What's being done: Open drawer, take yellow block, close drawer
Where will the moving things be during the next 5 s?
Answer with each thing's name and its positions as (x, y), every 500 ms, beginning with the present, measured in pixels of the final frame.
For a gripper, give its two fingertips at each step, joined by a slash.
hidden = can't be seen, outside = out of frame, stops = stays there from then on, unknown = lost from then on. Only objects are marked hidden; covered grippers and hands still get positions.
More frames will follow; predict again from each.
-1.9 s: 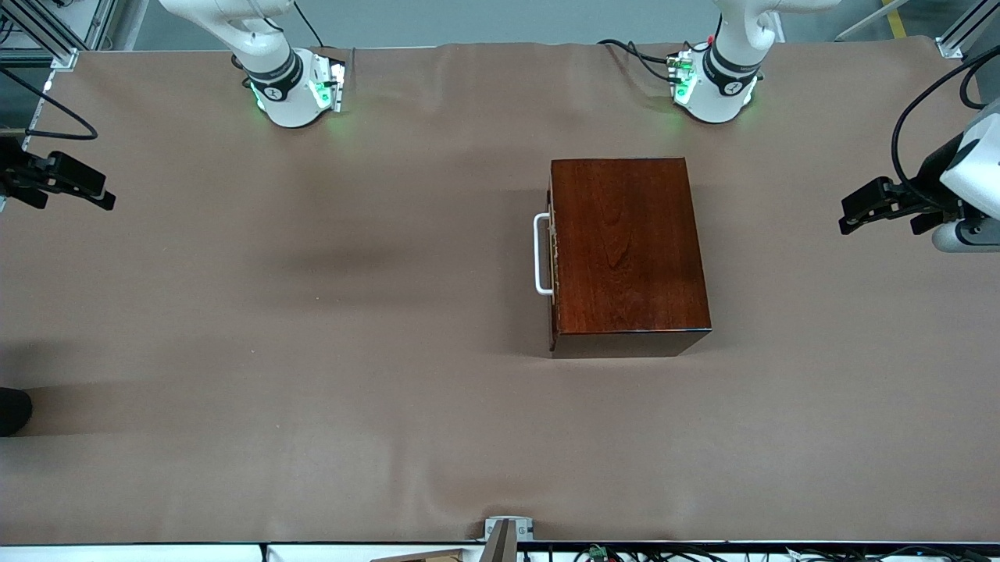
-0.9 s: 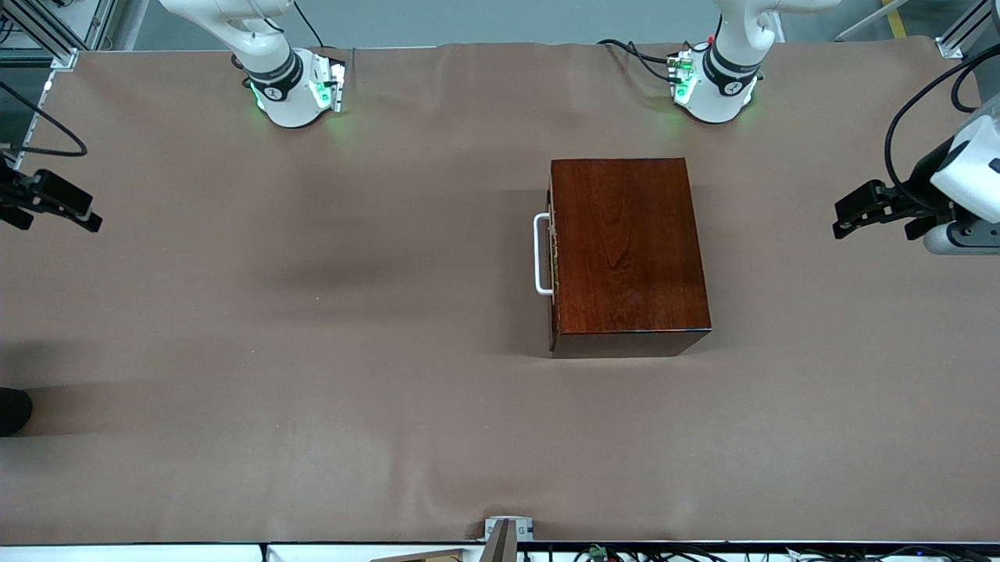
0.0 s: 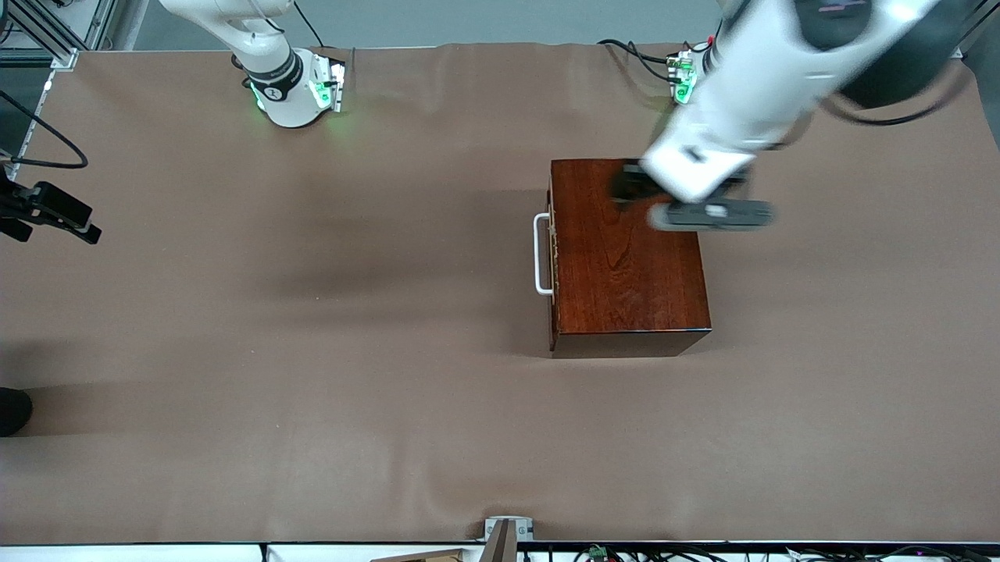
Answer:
wooden drawer with white handle: (620, 256) (620, 256) (620, 256) (620, 256) (620, 256) (617, 256) (595, 258) (576, 258) (561, 258) (551, 258) (537, 258)
yellow block: hidden hidden hidden hidden hidden hidden hidden (557, 258) (542, 258) (534, 258) (520, 258)
robot's left gripper: (621, 207)/(681, 208) (486, 200)/(539, 203) (482, 228)/(527, 231) (491, 242)/(534, 241) (500, 255)/(542, 246) (496, 257)/(537, 247) (470, 261)/(512, 255) (451, 258)/(494, 256) (434, 255)/(477, 256) (425, 254)/(469, 257) (412, 250)/(456, 255)
robot's right gripper: (32, 236)/(96, 238) (14, 232)/(81, 235) (11, 219)/(78, 222) (9, 218)/(75, 222) (9, 218)/(75, 222) (9, 218)/(75, 222) (8, 218)/(75, 222) (8, 218)/(75, 222) (8, 218)/(75, 221) (9, 219)/(76, 222) (68, 241)/(128, 240)

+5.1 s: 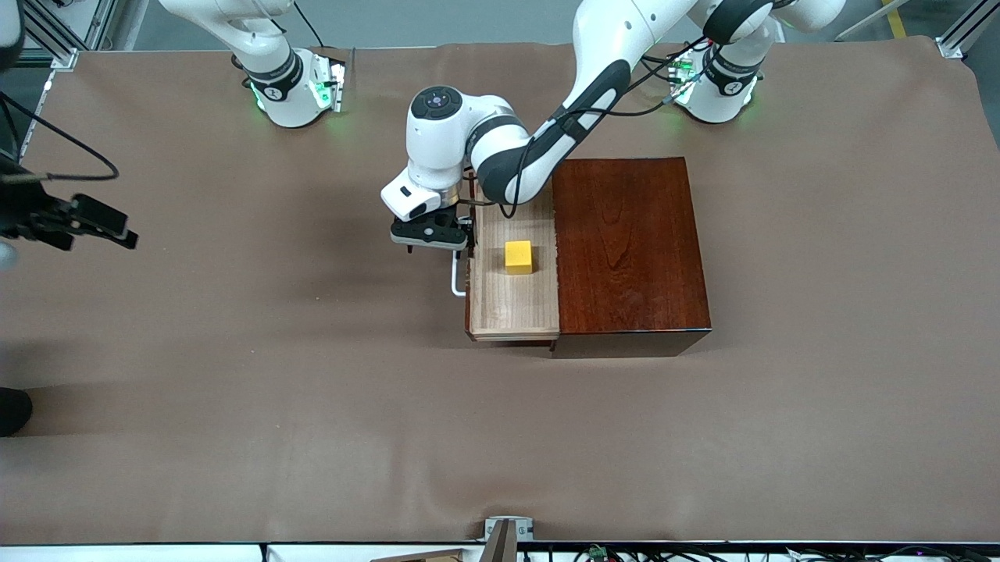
robot's left gripper: (411, 250)/(455, 255) (401, 248)/(446, 253) (478, 255)/(535, 245) (690, 223)/(754, 211) (798, 212)/(863, 204) (833, 209)/(899, 206) (840, 228)/(903, 224) (843, 230)/(906, 226) (844, 237)/(908, 234) stops
robot's right gripper: (76, 245)/(135, 243) (127, 269)/(180, 267) (182, 266)/(229, 281) (264, 263)/(306, 290) (346, 252)/(379, 289) (424, 248)/(447, 290) (477, 242)/(493, 284) (502, 232)/(512, 275) (514, 234)/(522, 276) (514, 236)/(522, 277) (514, 248)/(519, 272)

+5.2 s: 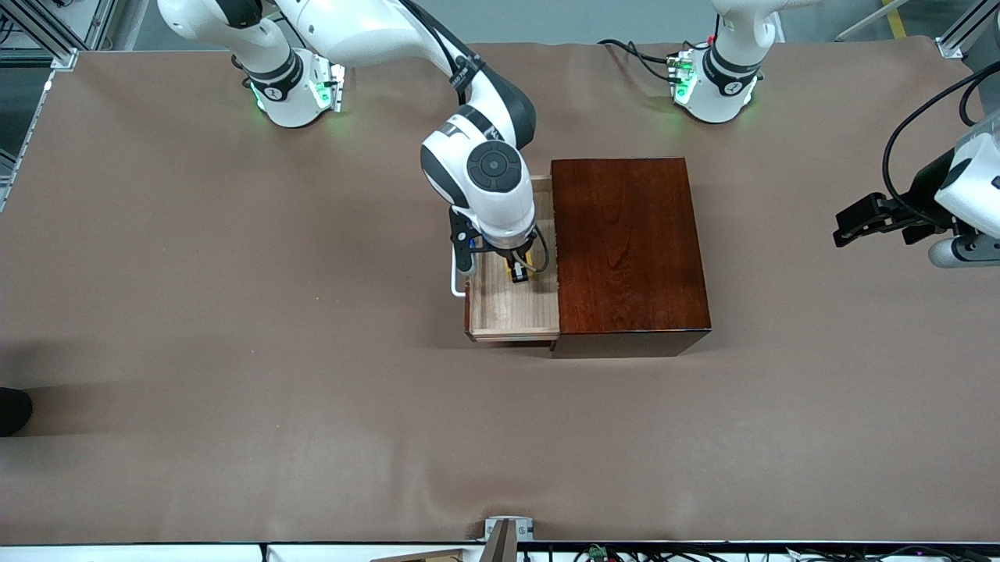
yellow block: (519, 262) (501, 251) (430, 268) (345, 293) (278, 309) (228, 323) (212, 340) (206, 358) (208, 369) (211, 374) (212, 376)
robot's left gripper: (839, 242)/(904, 239) (838, 242)/(902, 239) (789, 234)/(853, 238) (707, 222)/(768, 236) (626, 196)/(678, 226) (550, 154)/(574, 206) (462, 193)/(473, 242) (442, 222)/(446, 266) (451, 240)/(454, 282) (451, 240)/(450, 280) (462, 249)/(463, 290)
robot's right gripper: (515, 250)/(520, 275) (495, 238)/(503, 264) (426, 253)/(439, 278) (335, 288)/(351, 310) (244, 310)/(266, 324) (217, 321)/(243, 326) (200, 339)/(226, 342) (193, 357)/(218, 359) (195, 368)/(219, 370) (197, 372)/(222, 375) (185, 372)/(226, 376)

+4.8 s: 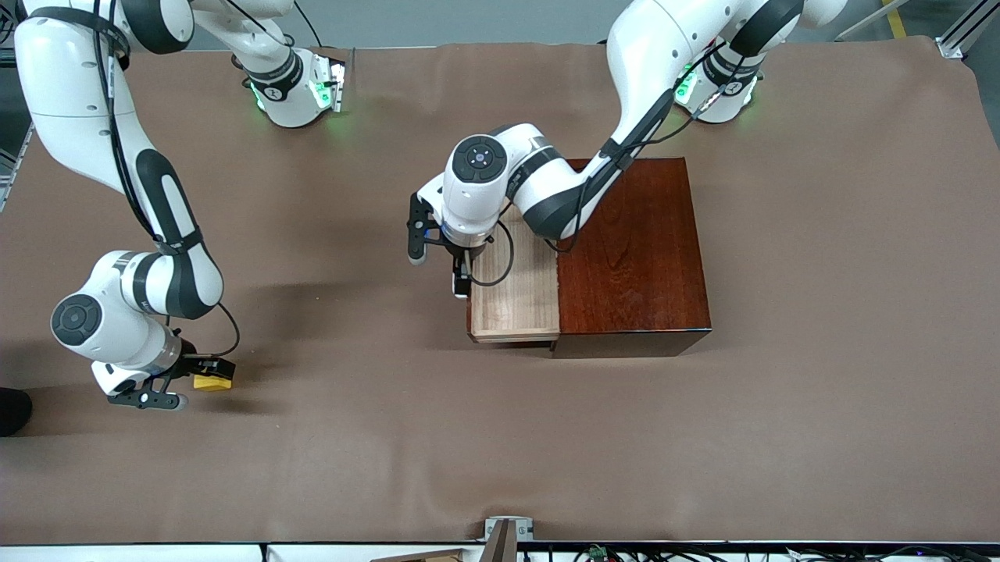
wooden drawer with white handle: (537, 258) (547, 259) (567, 259) (587, 258) (602, 257) (609, 257) (616, 256) stops
robot's left gripper: (459, 247)/(459, 288) (466, 248)/(468, 290) (491, 243)/(493, 285) (511, 238)/(508, 280) (530, 240)/(529, 283) (549, 243)/(550, 287) (549, 243)/(550, 287) (547, 225)/(556, 271) (677, 221)/(724, 269) (804, 244)/(869, 285) (848, 221)/(918, 249)
robot's right gripper: (188, 372)/(226, 375) (180, 373)/(222, 376) (141, 345)/(189, 346) (101, 279)/(158, 278) (69, 225)/(130, 223) (55, 220)/(118, 218) stops

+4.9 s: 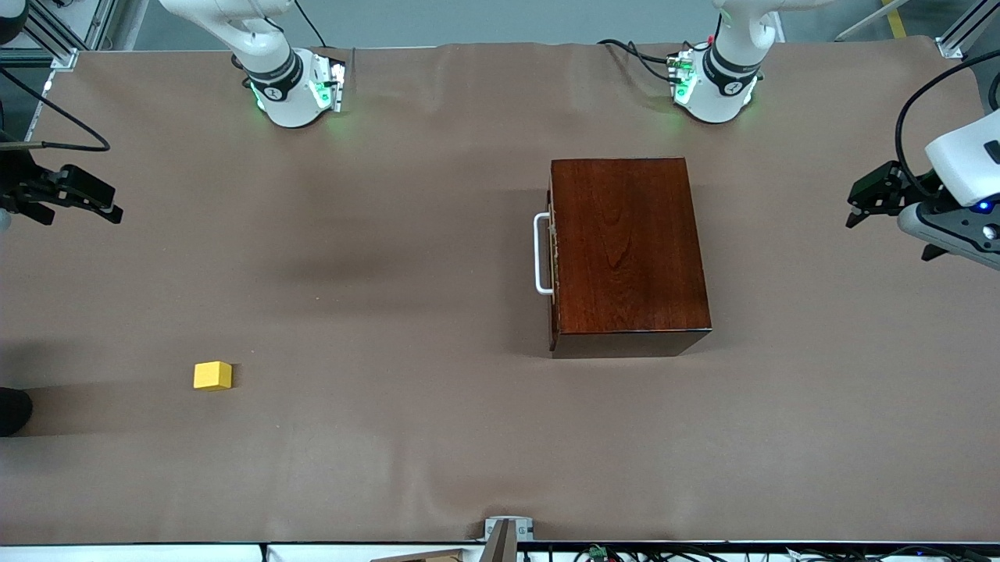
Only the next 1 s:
robot's left gripper: (851, 224)/(922, 254) (839, 207)/(910, 219) (844, 198)/(914, 203)

